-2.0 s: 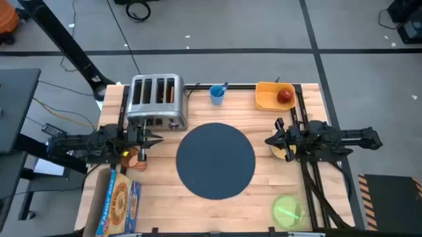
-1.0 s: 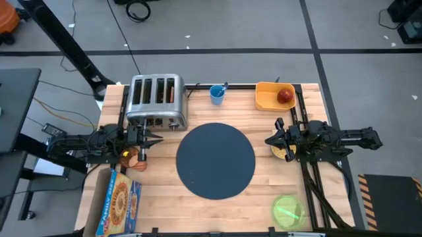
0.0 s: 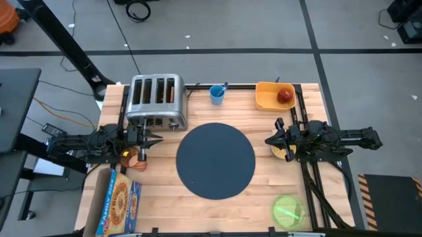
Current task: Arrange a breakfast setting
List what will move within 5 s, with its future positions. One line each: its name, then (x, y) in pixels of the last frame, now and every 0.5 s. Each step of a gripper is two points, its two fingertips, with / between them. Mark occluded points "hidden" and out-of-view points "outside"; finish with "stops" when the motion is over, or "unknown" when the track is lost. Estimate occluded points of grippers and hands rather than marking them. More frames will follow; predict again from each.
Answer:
robot's left gripper: (164, 138)/(164, 140) (164, 138)/(164, 140) (164, 138)/(164, 140) (164, 138)/(164, 140) (163, 137)/(163, 139) (159, 128)/(160, 130) (161, 117)/(162, 119) (177, 110)/(178, 112) (178, 115)/(179, 117) (179, 121)/(179, 123) (177, 124)/(177, 126)
robot's right gripper: (264, 142)/(264, 140) (264, 141)/(264, 140) (264, 141)/(264, 140) (264, 142)/(264, 140) (264, 142)/(264, 140) (274, 122)/(274, 121) (264, 115)/(264, 115) (265, 134)/(265, 134) (268, 145)/(274, 143) (269, 150)/(275, 148) (271, 151)/(272, 151)

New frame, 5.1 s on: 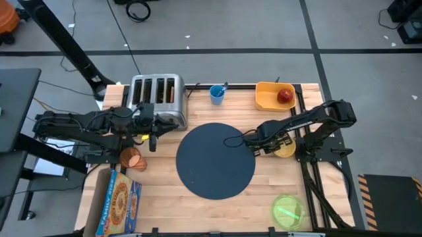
small yellow bowl: (284, 145) (245, 136) (218, 152) (216, 153) stops
robot's left gripper: (177, 125)/(177, 127) (171, 118)/(172, 120) (170, 117)/(170, 119) (170, 117)/(170, 119) (170, 117)/(170, 119) (170, 125)/(170, 128) (177, 149)/(176, 152) (191, 176)/(191, 179) (193, 188)/(192, 190) (194, 185)/(193, 187) (194, 184)/(194, 186)
robot's right gripper: (272, 150)/(272, 150) (241, 153)/(241, 152) (226, 163)/(226, 162) (223, 165)/(222, 164) (223, 164)/(220, 160) (232, 172)/(231, 166) (257, 189)/(257, 183) (272, 187)/(270, 179) (278, 200)/(275, 193) (279, 201)/(276, 195) (281, 202)/(278, 198)

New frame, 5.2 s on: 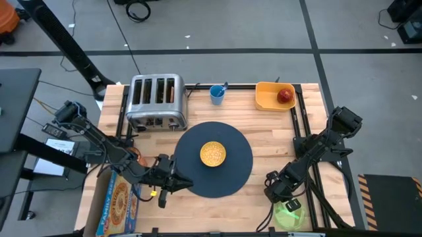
translucent green bowl: (289, 212) (284, 212) (254, 201) (214, 186) (204, 182) (193, 178) stops
robot's left gripper: (194, 183)/(194, 186) (194, 183)/(194, 185) (191, 169)/(191, 172) (172, 153)/(172, 155) (169, 151)/(169, 153) stops
robot's right gripper: (282, 200)/(280, 198) (280, 199)/(279, 199) (261, 194)/(261, 194) (225, 185)/(225, 185) (209, 188)/(209, 188) (208, 180)/(209, 180) (214, 176)/(220, 177) (220, 157)/(227, 158) (222, 157)/(225, 157) (224, 149)/(225, 149) (225, 152)/(226, 153)

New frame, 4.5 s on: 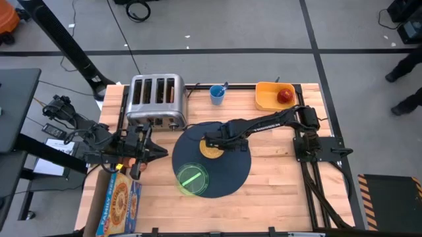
robot's left gripper: (169, 152)/(168, 154) (169, 152)/(168, 155) (168, 151)/(168, 154) (167, 150)/(165, 155) (166, 150)/(165, 155) (164, 153)/(161, 159) (163, 157)/(158, 167) (150, 205)/(149, 212) outside (104, 210)/(110, 212) (107, 190)/(114, 193)
robot's right gripper: (224, 149)/(225, 149) (225, 152)/(226, 153) (230, 152)/(232, 152) (230, 152)/(231, 152) (227, 152)/(228, 152) (225, 151)/(231, 150) (228, 142)/(237, 141) (234, 138)/(242, 134) (232, 144)/(239, 136) (232, 149)/(238, 142) (229, 148)/(235, 141)

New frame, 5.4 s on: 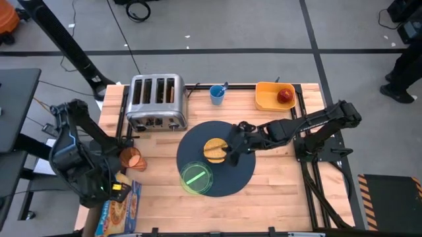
blue cereal box: (115, 205) (129, 204) (143, 202) (157, 201) (165, 184) (173, 167) (179, 162) (181, 160) (181, 158) (183, 155) (195, 148)
robot's left gripper: (110, 196)/(117, 198) (118, 215)/(118, 215) (137, 214)/(137, 214) (147, 200)/(147, 200) (155, 175)/(155, 175) (156, 170)/(156, 170) (160, 164)/(160, 164) (160, 163)/(160, 163) (160, 162)/(160, 162) (158, 156)/(156, 161) (137, 148)/(132, 154)
robot's right gripper: (221, 151)/(225, 142) (218, 167)/(217, 155) (221, 178)/(221, 162) (232, 188)/(233, 173) (223, 179)/(222, 168) (220, 173)/(215, 160) (217, 167)/(208, 153) (214, 158)/(208, 148) (212, 155)/(209, 148) (215, 153)/(211, 146) (226, 150)/(221, 144)

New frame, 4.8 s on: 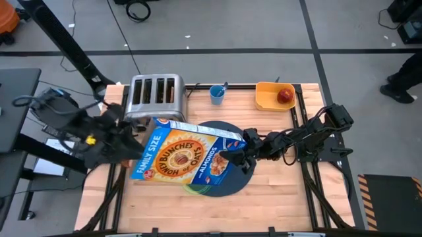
blue cereal box: (186, 152) (213, 141) (238, 133) (248, 134) (257, 134) (257, 134) (255, 135) (253, 139) (250, 140) stops
robot's left gripper: (145, 151)/(141, 157) (141, 143)/(137, 149) (157, 141)/(158, 146) (161, 142)/(165, 147) (158, 141)/(162, 145) (158, 139)/(162, 143) (162, 139)/(166, 143) (164, 135)/(168, 139) (161, 130)/(165, 135) (160, 124)/(164, 129) (160, 122)/(163, 127)
robot's right gripper: (219, 152)/(215, 146) (248, 141)/(243, 134) (268, 134)/(264, 128) (279, 132)/(274, 127) (284, 132)/(280, 126) (282, 131)/(280, 125) (278, 132)/(276, 126) (272, 137)/(271, 131) (268, 139)/(268, 133) (268, 137)/(268, 130) (266, 140)/(266, 133)

